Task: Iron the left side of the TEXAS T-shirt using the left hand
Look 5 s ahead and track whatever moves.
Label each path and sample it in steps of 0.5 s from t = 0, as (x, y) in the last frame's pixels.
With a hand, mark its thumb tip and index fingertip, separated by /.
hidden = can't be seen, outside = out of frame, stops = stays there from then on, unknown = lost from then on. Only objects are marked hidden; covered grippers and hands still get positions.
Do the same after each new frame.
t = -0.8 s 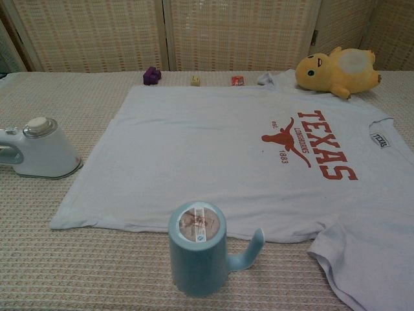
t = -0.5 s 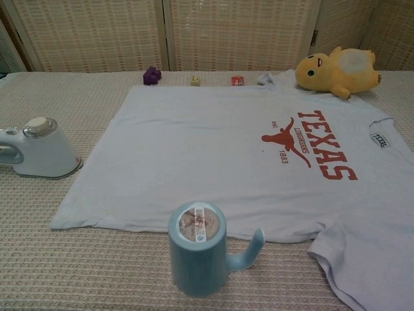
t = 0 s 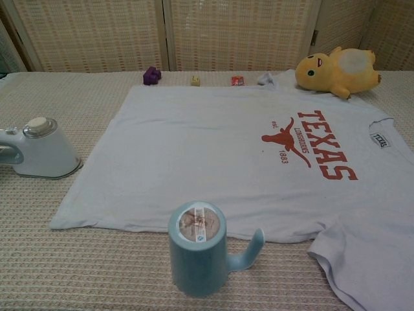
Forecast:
white handheld steam iron: (39, 149) (39, 149) (39, 149) (39, 149) (44, 148) (50, 121) (87, 101) (135, 126) (125, 144) (82, 137) (113, 122)
left robot hand: outside (2, 157)/(17, 108) (13, 155)/(29, 122) (15, 154)/(24, 127) (25, 154)/(30, 128) (30, 131)/(31, 98) (66, 110)/(68, 73) (116, 128)/(124, 98) (108, 144)/(117, 121) (65, 140)/(73, 115) (94, 126)/(101, 98)
right robot hand: outside outside outside outside outside (413, 178)/(365, 154) (402, 198)/(348, 177) (394, 214)/(336, 195) (394, 216)/(337, 197) (395, 213)/(338, 194) (397, 212)/(339, 194)

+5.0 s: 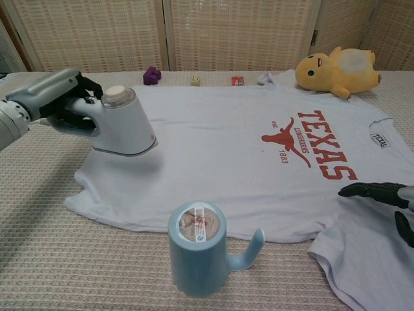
white handheld steam iron: (113, 122) (145, 124) (114, 115) (89, 103) (110, 144) (78, 169) (37, 149) (110, 131) (133, 128) (83, 114) (47, 112)
left robot hand: (94, 126)/(101, 98) (129, 124)/(134, 100) (100, 118)/(100, 95) (76, 108)/(75, 84) (90, 144)/(100, 118) (55, 169)/(67, 143) (10, 151)/(22, 121) (89, 132)/(99, 104) (116, 127)/(123, 103) (66, 116)/(68, 92) (29, 116)/(29, 92)
right robot hand: (397, 212)/(339, 194) (403, 213)/(343, 194) (405, 211)/(346, 191) (405, 209)/(345, 189) (403, 208)/(343, 188) (400, 207)/(340, 187) (396, 208)/(337, 189) (393, 217)/(335, 198) (397, 220)/(339, 200) (402, 206)/(342, 185) (409, 188)/(352, 164)

